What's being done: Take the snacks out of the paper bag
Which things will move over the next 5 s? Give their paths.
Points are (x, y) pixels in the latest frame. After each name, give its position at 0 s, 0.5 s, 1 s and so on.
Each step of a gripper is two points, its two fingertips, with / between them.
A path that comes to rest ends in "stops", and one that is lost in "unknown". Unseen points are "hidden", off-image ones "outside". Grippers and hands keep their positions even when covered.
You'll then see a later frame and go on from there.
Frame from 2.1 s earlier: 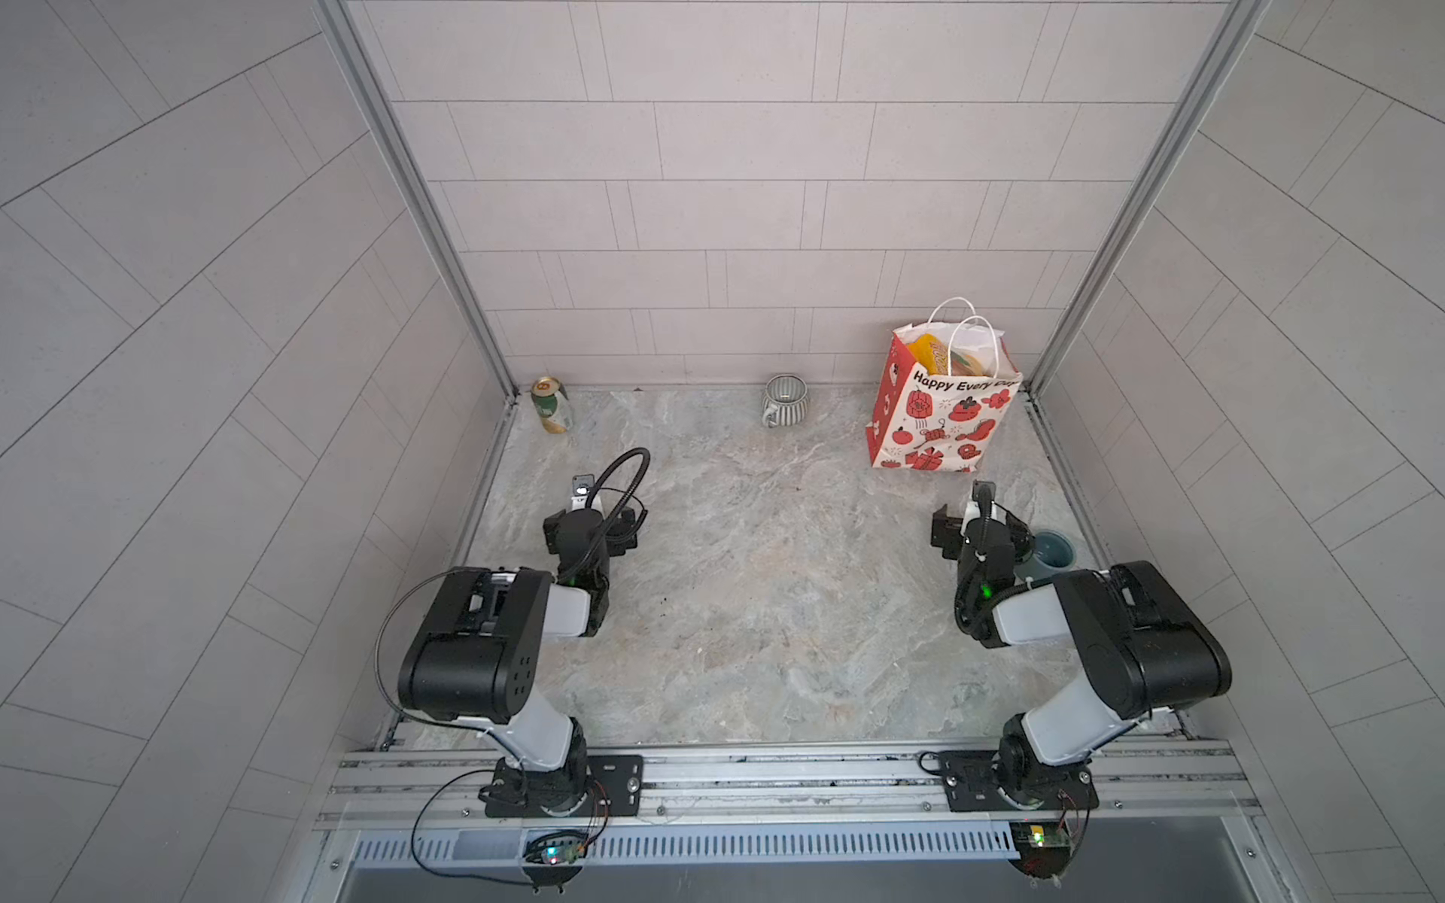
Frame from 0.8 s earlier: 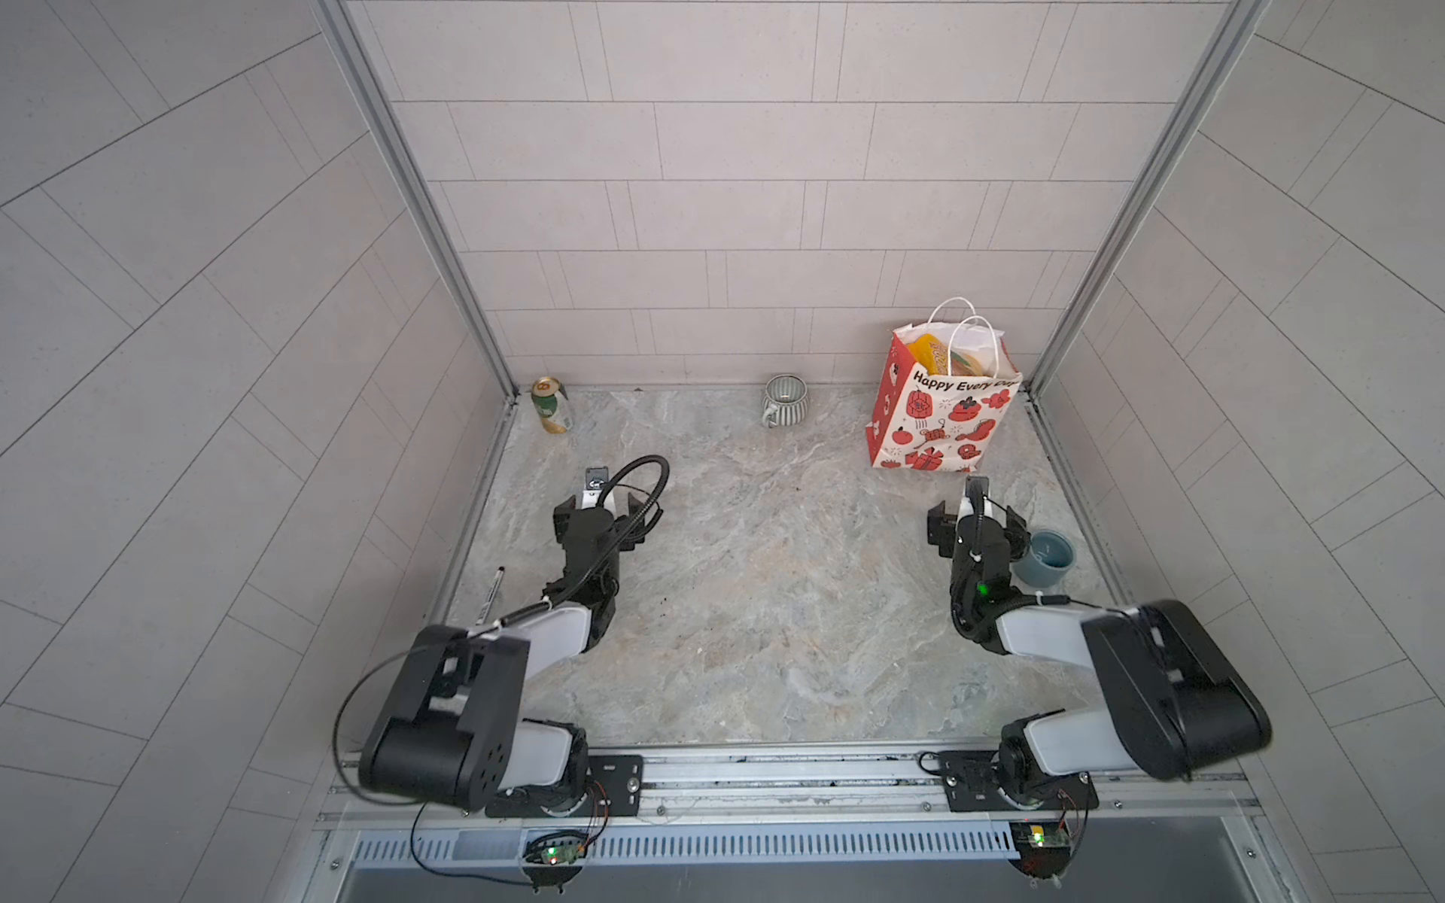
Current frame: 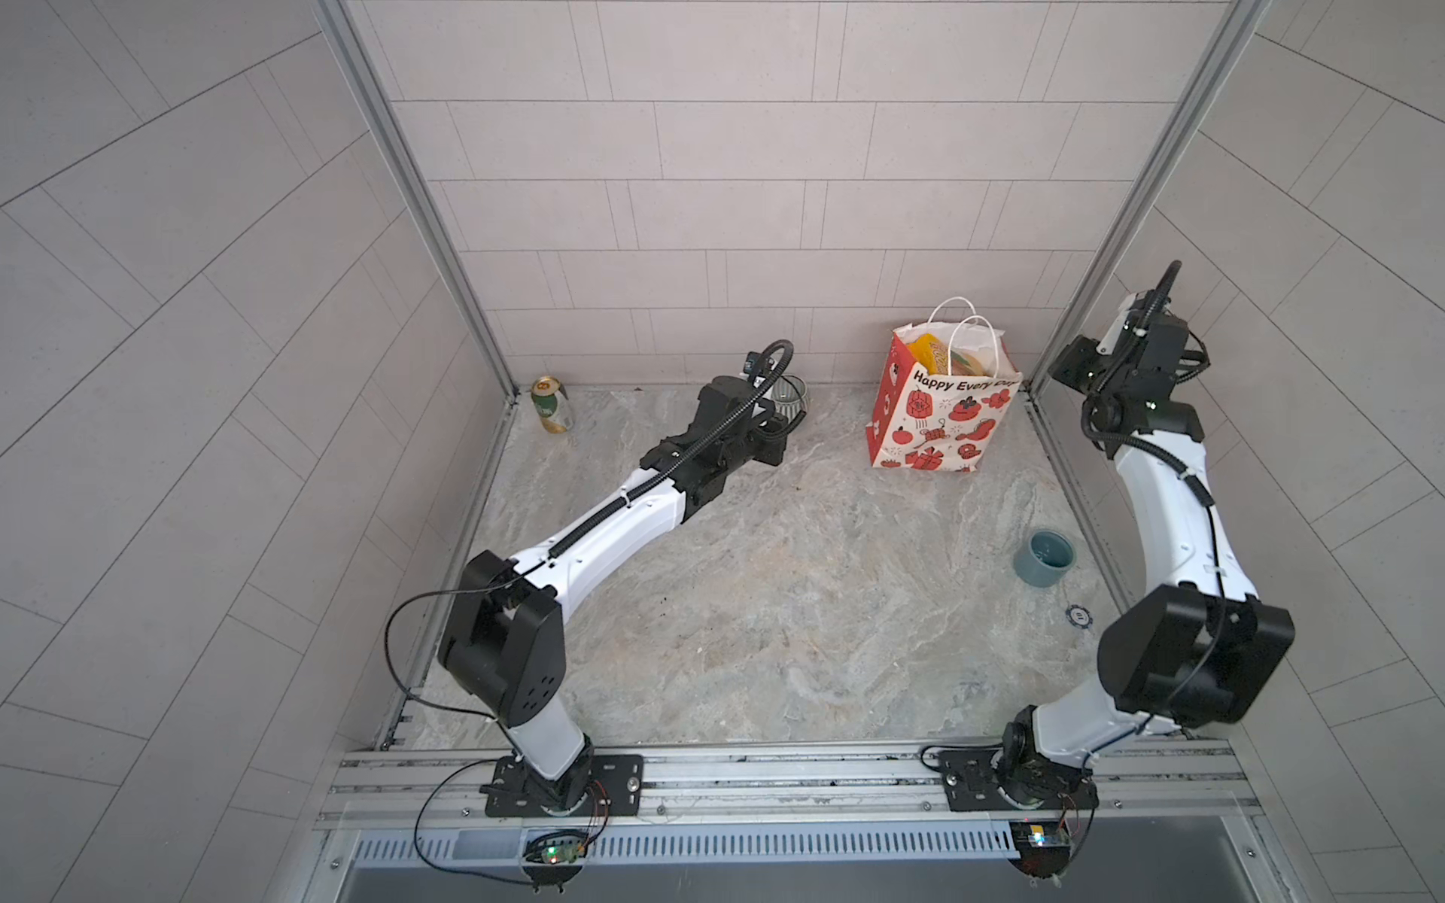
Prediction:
red and white paper bag: (942, 397) (942, 397) (942, 397) (937, 396) (922, 402) (884, 427) (845, 453) (812, 474) (795, 485) stops
yellow snack pouch: (935, 375) (935, 375) (935, 375) (932, 375) (918, 381) (879, 407) (841, 432) (805, 455) (786, 465) stops
left gripper: (768, 402)/(806, 418) (785, 393)/(818, 407) (799, 386)/(828, 398) (784, 392)/(815, 404) (751, 410)/(784, 424) (707, 441)/(745, 455) (663, 472)/(705, 486) (651, 482)/(695, 496) (658, 481)/(699, 494) (675, 475)/(710, 486) (685, 474)/(717, 486)
right gripper: (1050, 372)/(1068, 382) (1022, 361)/(1038, 370) (1010, 360)/(1023, 372) (1007, 366)/(1015, 377) (994, 378)/(998, 385) (953, 401)/(958, 408) (913, 424)/(918, 430) (871, 447)/(877, 455) (849, 428)/(859, 442) (841, 381)/(858, 405) (815, 423)/(831, 438)

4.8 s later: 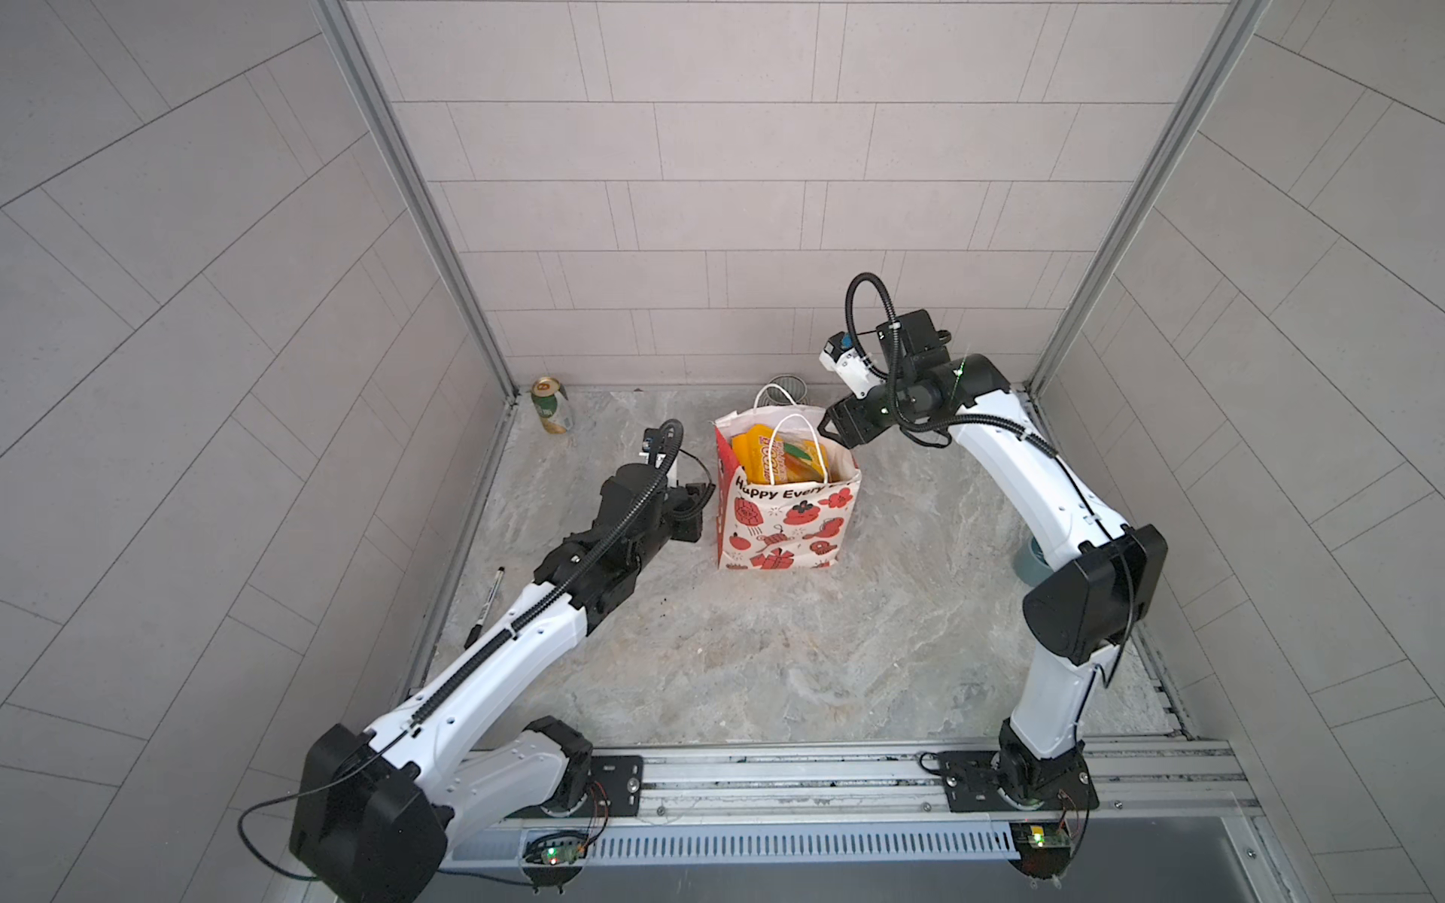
red and white paper bag: (786, 490) (786, 490) (789, 485) (798, 468) (806, 452) stops
yellow snack pouch: (777, 470) (777, 470) (780, 468) (791, 456) (801, 443) (818, 476) stops
left gripper: (684, 474)/(716, 485) (687, 474)/(718, 487) (691, 468)/(722, 481) (710, 437)/(737, 449) (729, 406)/(752, 417) (762, 442)/(788, 454) (790, 454)/(818, 466) (802, 443)/(832, 457) (785, 449)/(810, 462) (780, 455)/(797, 464) (792, 456)/(802, 462)
right gripper: (817, 424)/(833, 440) (811, 420)/(826, 435) (816, 420)/(823, 425) (823, 404)/(829, 409) (829, 388)/(836, 393) (840, 396)/(846, 400) stops

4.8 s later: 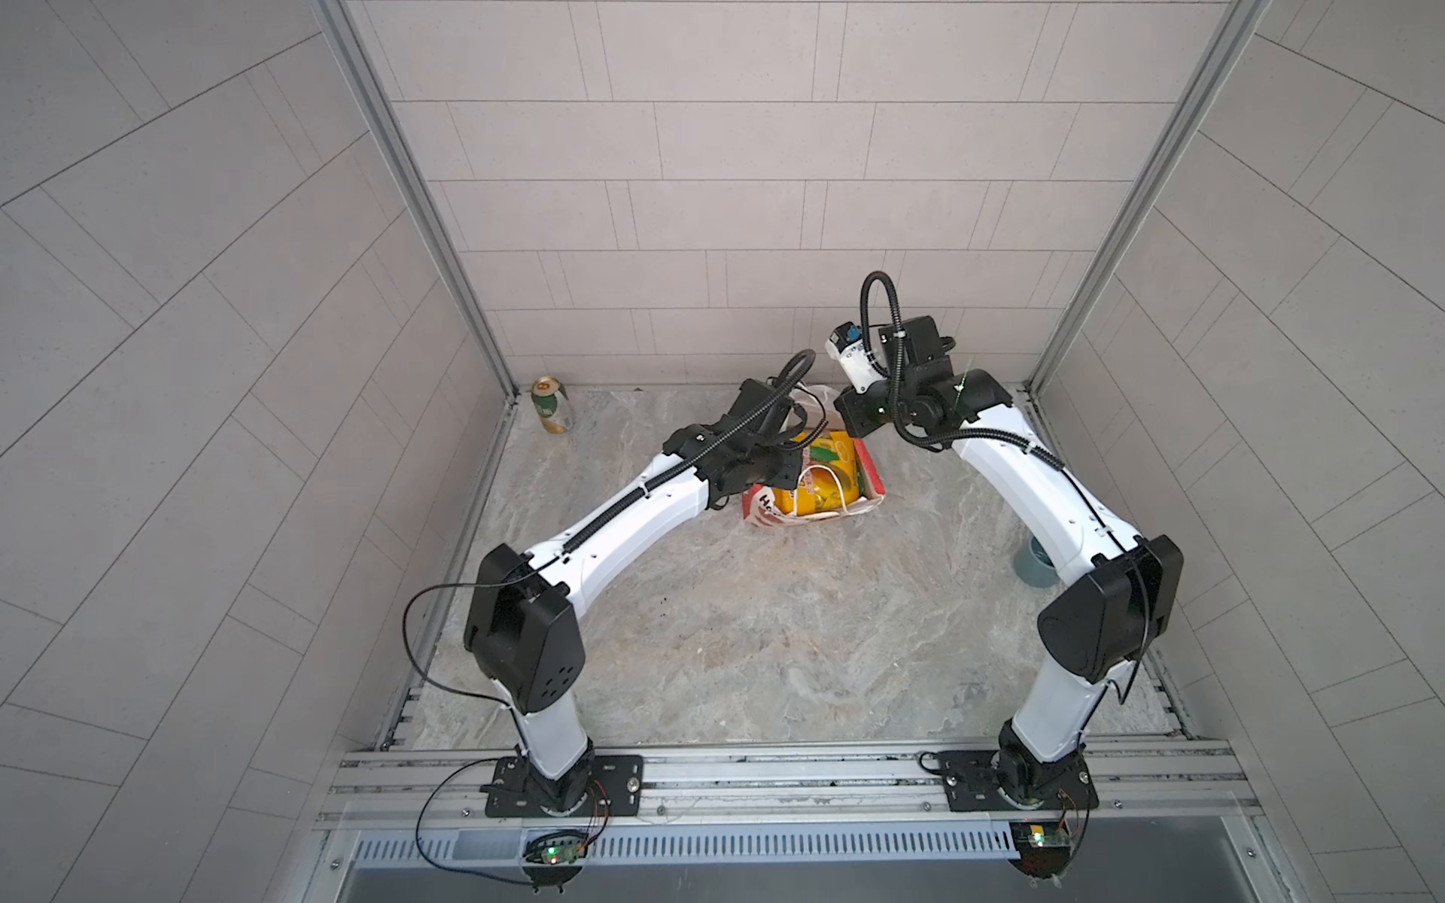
yellow snack pouch: (817, 474) (817, 474) (805, 460) (767, 422) (665, 378) (672, 429) (683, 467) (672, 469) (629, 474) (592, 475) (580, 474)
left gripper: (790, 456)/(802, 463) (796, 456)/(803, 461) (799, 438)/(806, 442) (767, 403)/(774, 407) (669, 362)/(676, 366) (672, 408)/(679, 412) (677, 441)/(684, 445) (659, 443)/(666, 448) (613, 456)/(620, 461) (575, 455)/(589, 463) (570, 433)/(594, 441)

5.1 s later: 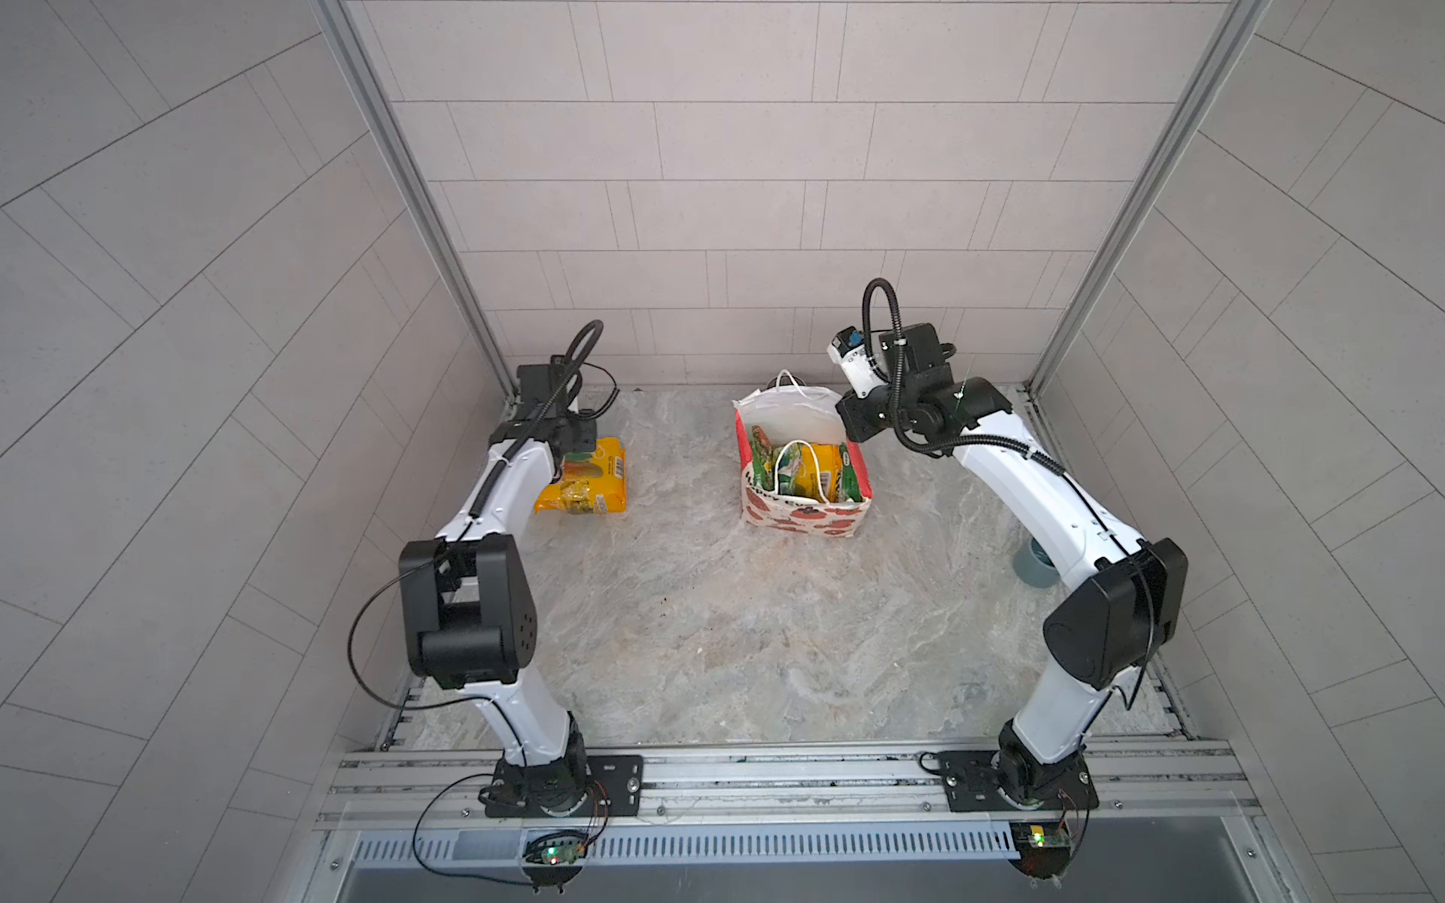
red and white paper bag: (802, 463) (802, 463) (802, 463) (801, 461) (797, 454) (799, 447) (808, 456) (805, 476) (794, 499) stops
left gripper: (574, 424)/(601, 431) (609, 441)/(633, 451) (628, 450)/(651, 462) (627, 437)/(650, 443) (639, 402)/(666, 386) (659, 395)/(686, 384) (738, 431)/(761, 438) (749, 470)/(769, 477) (735, 478)/(758, 487) (719, 463)/(741, 470) (729, 463)/(750, 473)
right gripper: (835, 404)/(842, 409) (834, 404)/(841, 409) (833, 405)/(839, 409) (829, 403)/(836, 408) (822, 393)/(829, 397) (815, 377)/(822, 382) (853, 397)/(858, 404) (844, 435)/(849, 442) (815, 463)/(820, 469) stops

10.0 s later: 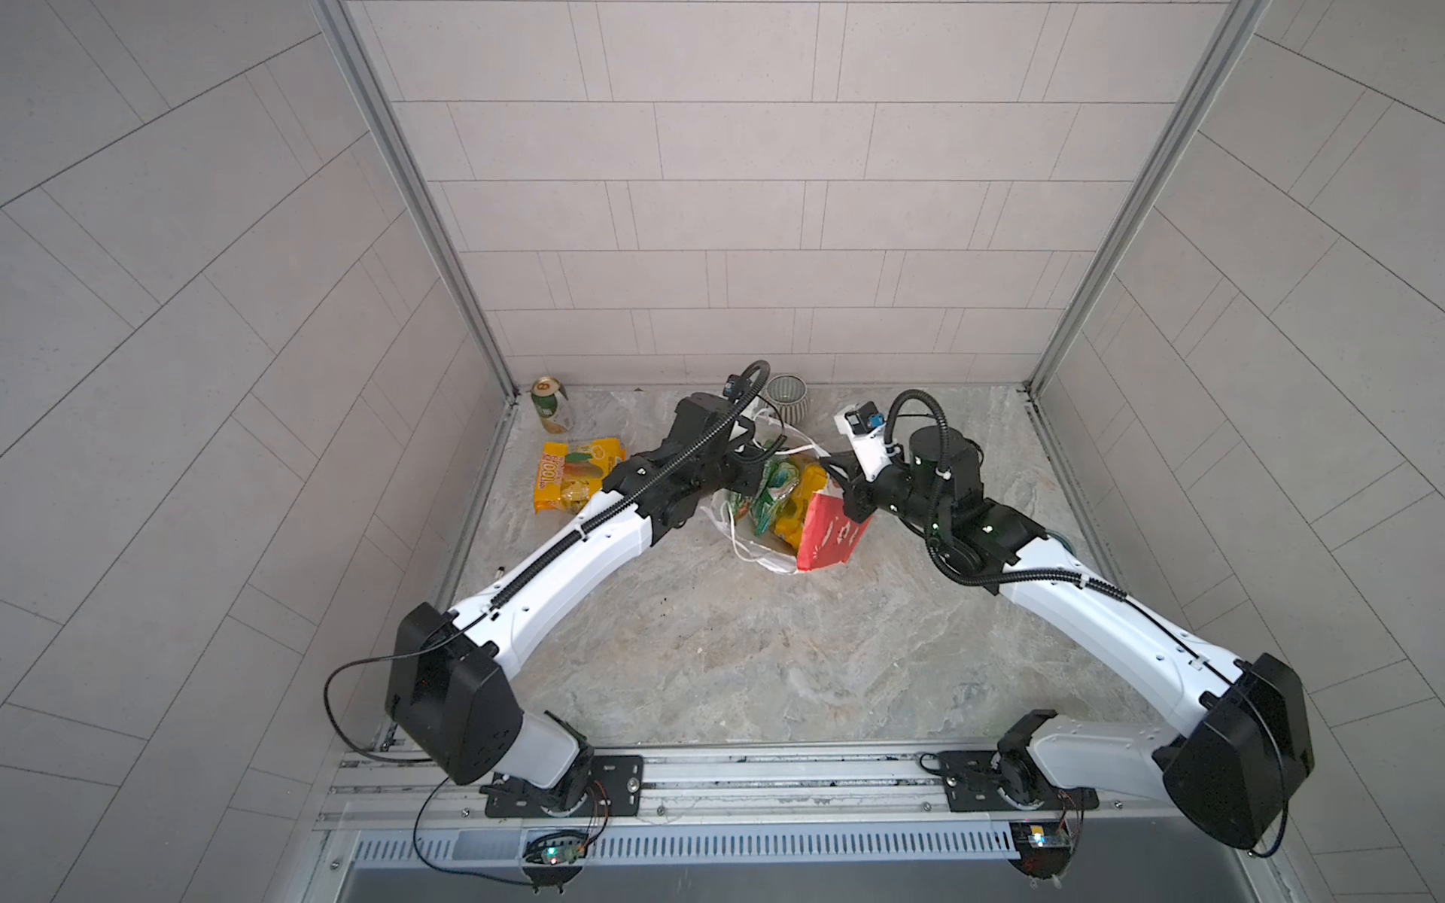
green snack packet: (756, 476) (756, 476) (756, 476) (752, 458) (702, 438) (666, 436) (692, 452) (693, 465) (680, 481) stops
left gripper: (752, 461)/(772, 472) (758, 465)/(771, 473) (763, 470)/(770, 474) (756, 451)/(763, 456) (698, 413)/(704, 418) (656, 411)/(663, 416) (677, 427)/(684, 432) (677, 440)/(684, 445) (662, 456)/(668, 461) (637, 438)/(659, 447) (671, 468)/(693, 479)

